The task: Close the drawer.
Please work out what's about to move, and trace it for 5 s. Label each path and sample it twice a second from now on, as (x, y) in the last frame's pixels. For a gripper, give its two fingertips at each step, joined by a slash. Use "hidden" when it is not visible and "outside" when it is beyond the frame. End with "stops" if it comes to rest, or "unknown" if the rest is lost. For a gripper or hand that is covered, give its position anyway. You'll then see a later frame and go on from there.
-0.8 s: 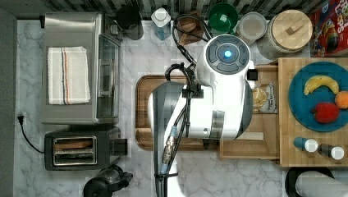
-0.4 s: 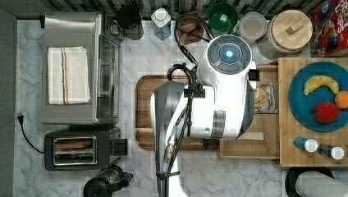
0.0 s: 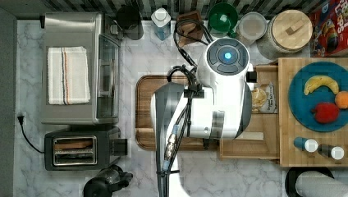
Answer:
wooden drawer with black handle: (250, 112) (250, 112) (250, 112) (250, 112) (250, 112) (250, 112) (250, 112) (253, 112) (260, 112) (277, 112) (302, 112)
bag of potato chips: (253, 100) (253, 100) (253, 100) (253, 100) (253, 100) (253, 100) (253, 100) (256, 100) (263, 100) (280, 101) hidden
small beige packet: (248, 135) (248, 135) (248, 135) (248, 135) (248, 135) (248, 135) (248, 135) (251, 135) (258, 136) (275, 136) hidden
gripper: (211, 96)/(203, 88) (214, 105)/(191, 91) (197, 106)/(177, 100) (180, 111)/(174, 110) (184, 114)/(180, 114) (188, 121)/(184, 121) (197, 120)/(193, 120) (207, 116)/(203, 117) (213, 111)/(209, 112) (232, 112)/(228, 113) (258, 113)/(254, 113)

